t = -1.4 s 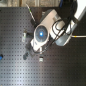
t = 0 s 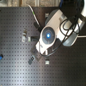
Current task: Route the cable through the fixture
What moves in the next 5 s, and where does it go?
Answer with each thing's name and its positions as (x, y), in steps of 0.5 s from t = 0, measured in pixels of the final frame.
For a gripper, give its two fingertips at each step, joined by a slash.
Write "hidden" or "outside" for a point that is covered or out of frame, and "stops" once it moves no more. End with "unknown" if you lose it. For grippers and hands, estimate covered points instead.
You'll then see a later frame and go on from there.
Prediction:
white cable: (50, 36) (51, 35) (51, 34) (51, 33) (51, 33) (51, 32) (52, 32) (53, 33) (52, 32) (52, 32) (52, 31)
robot's right gripper: (46, 41)/(47, 40) (44, 40)/(45, 40) (48, 38)/(48, 37) (48, 37)/(48, 36) (47, 36)/(48, 36) (47, 33)/(47, 33) (48, 34)/(49, 34) (50, 36)/(51, 37) (49, 35)/(49, 35) (50, 34)/(51, 35) (49, 33)/(50, 34)

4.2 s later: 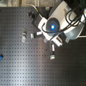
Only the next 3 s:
white cable: (52, 32) (52, 32) (53, 31) (53, 31) (53, 30) (52, 30) (52, 29)
robot's right gripper: (49, 35)/(50, 36) (50, 33)/(50, 33) (49, 34)/(50, 35) (49, 33)/(50, 34) (47, 32)/(48, 33) (48, 31)/(49, 32) (48, 30)/(48, 30)

